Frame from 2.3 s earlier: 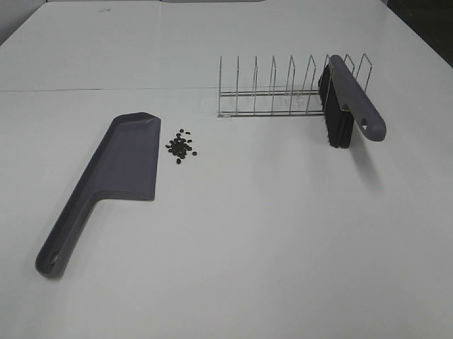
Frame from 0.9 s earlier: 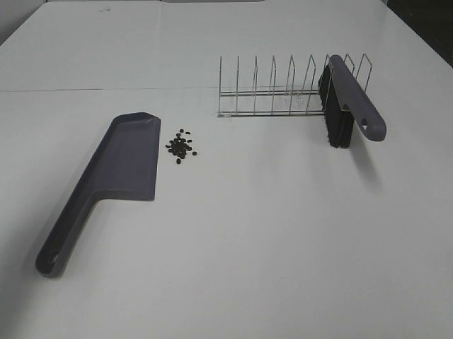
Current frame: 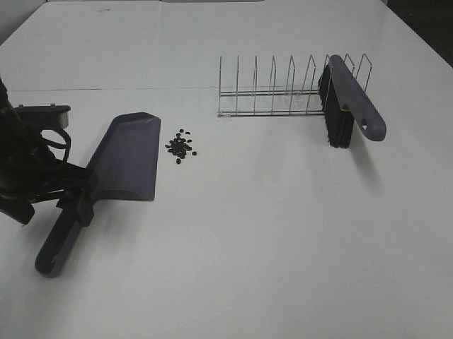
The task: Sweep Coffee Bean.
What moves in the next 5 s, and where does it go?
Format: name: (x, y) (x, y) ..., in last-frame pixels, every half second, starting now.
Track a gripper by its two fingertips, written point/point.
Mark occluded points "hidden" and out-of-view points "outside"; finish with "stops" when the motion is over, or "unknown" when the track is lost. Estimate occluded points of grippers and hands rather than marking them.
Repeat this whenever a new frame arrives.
gray dustpan: (110, 178) (110, 178) (110, 178) (108, 173) (104, 150) stops
left gripper: (26, 223)/(87, 225) (32, 225)/(88, 227) (44, 231)/(84, 234) (50, 224)/(76, 228) (47, 204)/(74, 208) stops
right gripper: outside outside outside outside outside outside outside outside (341, 37)/(381, 31) (335, 62)/(369, 57) (332, 82)/(361, 79)

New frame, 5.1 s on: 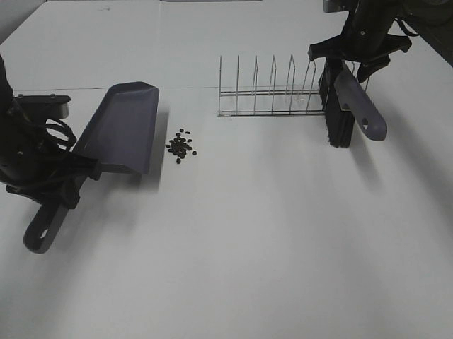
gray dustpan: (104, 150) (104, 150) (104, 151) (103, 154) (101, 161) (122, 183) stops
gray hand brush with black bristles: (348, 102) (354, 94) (364, 66) (380, 15) (407, 55) (386, 100) (340, 141) (277, 151) (215, 160) (186, 157) (225, 131)
left gripper: (47, 205)/(73, 208) (47, 205)/(73, 208) (46, 205)/(72, 209) (45, 207)/(71, 211) (44, 214)/(71, 218) (66, 235)/(92, 239) stops
right gripper: (331, 85)/(360, 82) (337, 87)/(360, 83) (345, 61)/(365, 58) (359, 3)/(381, 3) (386, 52)/(413, 47) (363, 98)/(388, 93) (312, 137)/(335, 132) (252, 149)/(274, 144) (192, 161)/(213, 156) (165, 160)/(185, 154) (202, 132)/(223, 126)

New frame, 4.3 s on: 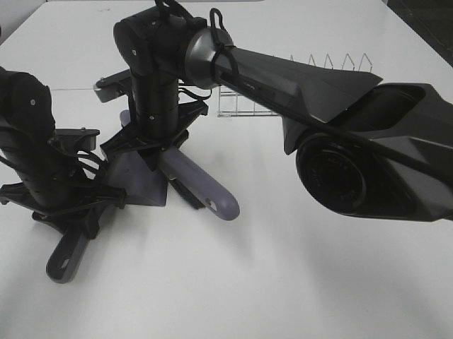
gray hand brush with black bristles: (173, 166) (212, 139) (251, 113) (267, 99) (237, 109) (207, 119) (225, 93) (297, 47) (387, 58) (391, 104) (385, 115)
right gripper: (152, 169)/(173, 164) (189, 141)/(211, 136) (226, 113)/(249, 107) (242, 98)/(264, 92) (213, 109)/(235, 102) (184, 119)/(206, 113) (198, 87)/(220, 81) (264, 31)/(287, 25) (359, 50)/(383, 45) (367, 108)/(391, 103) (361, 115)/(385, 111)

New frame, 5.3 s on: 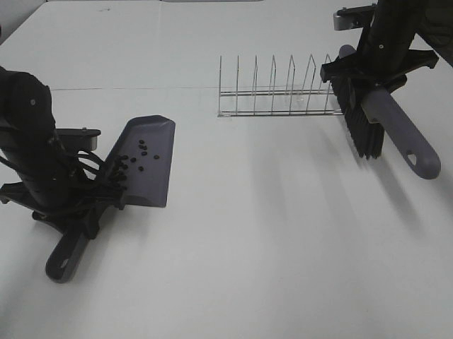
gray dustpan: (123, 182) (123, 182) (123, 182) (123, 182) (123, 182) (123, 182) (123, 182) (134, 182) (148, 182) stops
gray hand brush with black bristles: (379, 113) (372, 103) (362, 102) (357, 97) (359, 99) (362, 107) stops
dark coffee beans: (125, 167) (125, 167) (125, 167) (125, 167) (125, 167) (125, 167) (125, 167) (136, 167) (148, 167) stops
left gripper: (67, 234)/(93, 238) (67, 234)/(93, 238) (67, 234)/(93, 238) (67, 234)/(93, 238) (67, 234)/(93, 238) (67, 234)/(93, 238) (67, 234)/(93, 238) (79, 233)/(105, 237) (94, 234)/(123, 237) (87, 231)/(131, 232) (59, 197)/(104, 199)
right gripper: (354, 109)/(377, 105) (350, 97)/(372, 94) (343, 97)/(364, 94) (339, 92)/(359, 88) (341, 94)/(362, 90) (341, 97)/(370, 93) (346, 78)/(381, 75) (350, 62)/(385, 61) (351, 58)/(387, 58) (355, 58)/(392, 56) (368, 38)/(408, 37)

